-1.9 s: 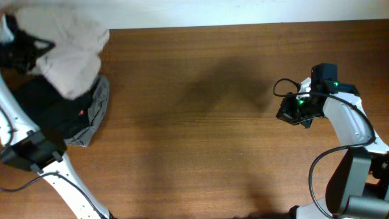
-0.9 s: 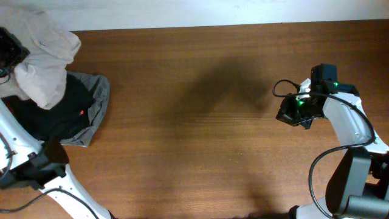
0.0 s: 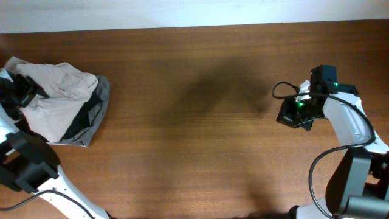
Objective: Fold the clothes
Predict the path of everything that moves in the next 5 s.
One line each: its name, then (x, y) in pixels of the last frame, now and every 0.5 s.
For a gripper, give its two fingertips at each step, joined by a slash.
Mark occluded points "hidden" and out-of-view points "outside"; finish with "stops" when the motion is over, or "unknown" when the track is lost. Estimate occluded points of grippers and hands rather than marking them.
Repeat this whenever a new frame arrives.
robot's left gripper: (32, 114)/(48, 95) outside (39, 103)/(39, 103) (26, 103)/(39, 94) outside/(33, 76) outside/(30, 88) outside/(34, 92) stops
robot's right gripper: (277, 120)/(278, 120) (278, 119)/(279, 119) (278, 121)/(279, 122) (278, 117)/(278, 117) (299, 75)/(307, 73) (288, 88)/(324, 74) (286, 85)/(319, 72) (302, 92)/(345, 78) (299, 145)/(342, 139) (281, 143)/(315, 139) (282, 141)/(315, 138)

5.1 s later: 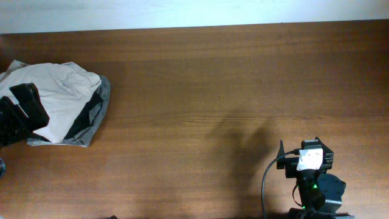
robot's left gripper: outside/(34, 92) outside/(34, 93) outside/(28, 97) (30, 146)/(79, 136) (66, 151)/(109, 148) (85, 148)/(122, 148) (94, 153)/(127, 152) stops

